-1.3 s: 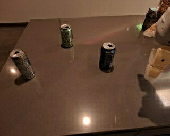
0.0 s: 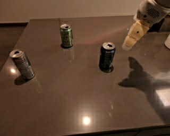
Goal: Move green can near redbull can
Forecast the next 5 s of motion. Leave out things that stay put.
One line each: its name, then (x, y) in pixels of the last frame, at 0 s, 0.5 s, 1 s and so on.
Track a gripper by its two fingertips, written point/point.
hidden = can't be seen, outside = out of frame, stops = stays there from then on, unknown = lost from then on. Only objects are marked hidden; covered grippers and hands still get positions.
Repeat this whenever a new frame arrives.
robot gripper: (125, 49)/(135, 30) (113, 43)/(124, 26) (101, 40)/(113, 24) (91, 37)/(103, 22) (84, 35)/(97, 22) (81, 34)/(95, 21) (76, 34)/(90, 21) (69, 36)/(83, 22) (64, 36)/(78, 23) (61, 36)/(74, 23) (58, 36)/(70, 23)

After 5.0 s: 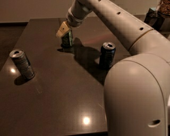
green can: (67, 36) (66, 35) (63, 36) (58, 39) (55, 41) (51, 45) (45, 51) (39, 57) (37, 60) (37, 61) (38, 61)
robot gripper: (58, 36)/(70, 23) (59, 34)/(67, 27) (57, 35)/(63, 29) (51, 39)/(56, 31) (48, 40)/(53, 33) (44, 46)/(49, 37) (37, 52)/(43, 43) (31, 58)/(37, 49) (30, 62)/(35, 52) (30, 65)/(35, 53) (30, 69)/(37, 50)

